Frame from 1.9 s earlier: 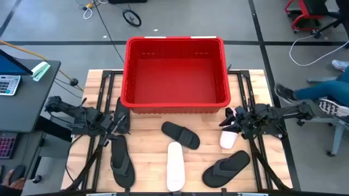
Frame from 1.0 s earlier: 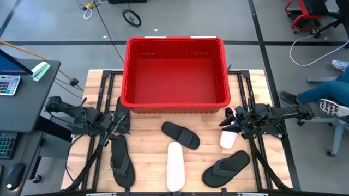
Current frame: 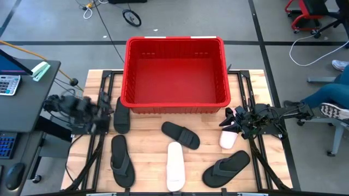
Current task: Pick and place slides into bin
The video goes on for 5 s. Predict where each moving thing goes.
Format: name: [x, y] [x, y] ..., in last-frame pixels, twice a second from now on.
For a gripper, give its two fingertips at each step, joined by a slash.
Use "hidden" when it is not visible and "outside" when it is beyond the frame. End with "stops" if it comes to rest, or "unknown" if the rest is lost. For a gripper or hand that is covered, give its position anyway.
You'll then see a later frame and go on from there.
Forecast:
pink slide sandal: [231, 128] [231, 128] [231, 128] [231, 128] [231, 128] [231, 128] [231, 128] [231, 128] [231, 128] [229, 132] [224, 140]
left gripper: [104, 91]/[111, 98] [93, 69]/[94, 77] [92, 62]/[91, 70] [101, 70]/[100, 77] [105, 73]/[104, 80] [107, 74]/[106, 82] [109, 76]/[108, 84] [109, 77]/[109, 85] stops
right gripper: [219, 125]/[222, 130] [219, 124]/[221, 128] [237, 101]/[236, 105] [247, 82]/[244, 90] [241, 94]/[240, 102] [233, 114]/[235, 121] [225, 133]/[229, 140] [224, 137]/[228, 143] [225, 136]/[229, 141] [224, 138]/[228, 141] [222, 142]/[225, 145]

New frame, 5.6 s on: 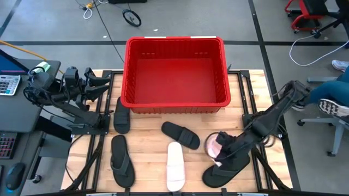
pink slide sandal: [218, 149] [201, 84] [197, 64] [203, 73] hidden hidden [204, 76] stops
left gripper: [110, 79]/[110, 87] [110, 79]/[110, 87] [111, 79]/[110, 87] [121, 85]/[119, 92] [131, 92]/[131, 100] [134, 94]/[135, 102] [141, 103]/[141, 110] [152, 122]/[150, 128] [163, 142]/[160, 146] [171, 147]/[168, 151] [175, 147]/[171, 151]
right gripper: [219, 147]/[221, 150] [216, 107]/[216, 110] [200, 77]/[201, 80] [199, 77]/[200, 80] [200, 78]/[201, 82] [199, 76]/[201, 82] [201, 79]/[203, 86] [208, 88]/[209, 95] [216, 98]/[214, 103] [213, 105]/[212, 111] [212, 108]/[211, 114]

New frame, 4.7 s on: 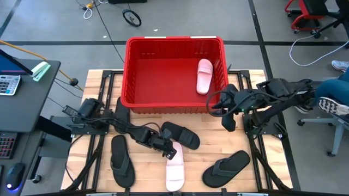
pink slide sandal: [175, 167] [176, 167] [176, 167] [180, 163] [181, 120] [179, 83] [180, 73] [180, 74] [194, 83] [195, 98] [189, 113]
left gripper: [174, 148]/[171, 152] [175, 147]/[171, 151] [175, 146]/[172, 150] [171, 139]/[169, 142] [162, 102]/[161, 105] [154, 71]/[154, 74] [151, 62]/[152, 66] [152, 63]/[152, 66] [156, 73]/[160, 77] [166, 86]/[169, 93] [178, 99]/[179, 109]
right gripper: [212, 107]/[211, 113] [212, 109]/[212, 115] [212, 111]/[212, 117] [214, 113]/[214, 119] [212, 99]/[212, 105] [208, 82]/[205, 88] [205, 77]/[201, 81] [203, 78]/[200, 81] [218, 82]/[215, 85] [213, 93]/[212, 96] [201, 103]/[201, 107]

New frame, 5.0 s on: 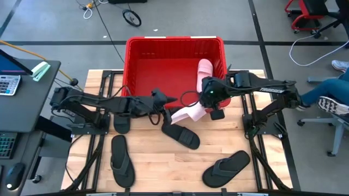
pink slide sandal: [189, 113] [189, 110] [188, 109] [187, 108] [186, 97] [183, 81] [181, 65] [184, 71] [187, 78] [188, 79] [184, 80]
left gripper: [178, 99]/[179, 109] [178, 103]/[183, 111] [179, 104]/[183, 112] [179, 106]/[182, 112] [179, 98]/[181, 104] [178, 85]/[178, 90] [177, 71]/[176, 76] [182, 73]/[181, 78] [186, 77]/[185, 82] [187, 77]/[186, 82] [183, 76]/[182, 82]
right gripper: [201, 103]/[201, 107] [202, 101]/[202, 104] [201, 99]/[201, 103] [200, 98]/[200, 102] [208, 92]/[208, 97] [221, 84]/[220, 90] [234, 76]/[233, 83] [227, 81]/[225, 87] [221, 85]/[220, 92] [222, 87]/[221, 94] [223, 96]/[221, 103]

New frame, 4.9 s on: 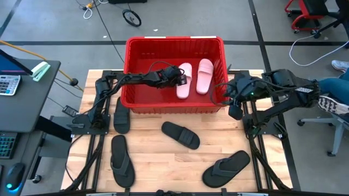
left gripper: [183, 77]/[182, 82] [184, 74]/[183, 79] [185, 71]/[184, 76] [185, 71]/[184, 76] [183, 82]/[182, 87] [180, 93]/[179, 98] [180, 108]/[178, 114] [186, 135]/[183, 140] [185, 133]/[182, 139] [184, 133]/[181, 137] [189, 134]/[187, 137]
right gripper: [223, 95]/[221, 103] [223, 97]/[221, 105] [223, 99]/[221, 106] [222, 103]/[220, 111] [219, 117]/[219, 124] [217, 131]/[217, 138] [215, 141]/[216, 148] [218, 135]/[217, 142] stops

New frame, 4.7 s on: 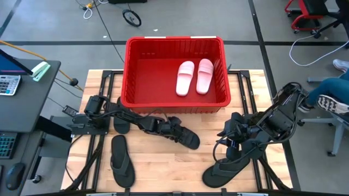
black slide sandal: [181, 135] [193, 136] [183, 90] [167, 65] [155, 62] [154, 63] [156, 64] [158, 65] [160, 68] stops
left gripper: [184, 134]/[182, 137] [192, 133]/[190, 137] [182, 89]/[181, 93] [169, 65]/[168, 68] [157, 61]/[156, 64] [155, 62]/[154, 65] [157, 62]/[156, 66] [158, 61]/[158, 66] [160, 55]/[160, 63] [176, 42]/[178, 46] [166, 49]/[169, 52]
right gripper: [217, 134]/[216, 141] [216, 134]/[215, 140] [220, 132]/[219, 139] [221, 131]/[220, 138] [220, 129]/[219, 136] [218, 123]/[217, 130] [215, 116]/[213, 121] [212, 110]/[209, 115] [212, 110]/[209, 115] [213, 112]/[210, 117] [214, 119]/[212, 125]

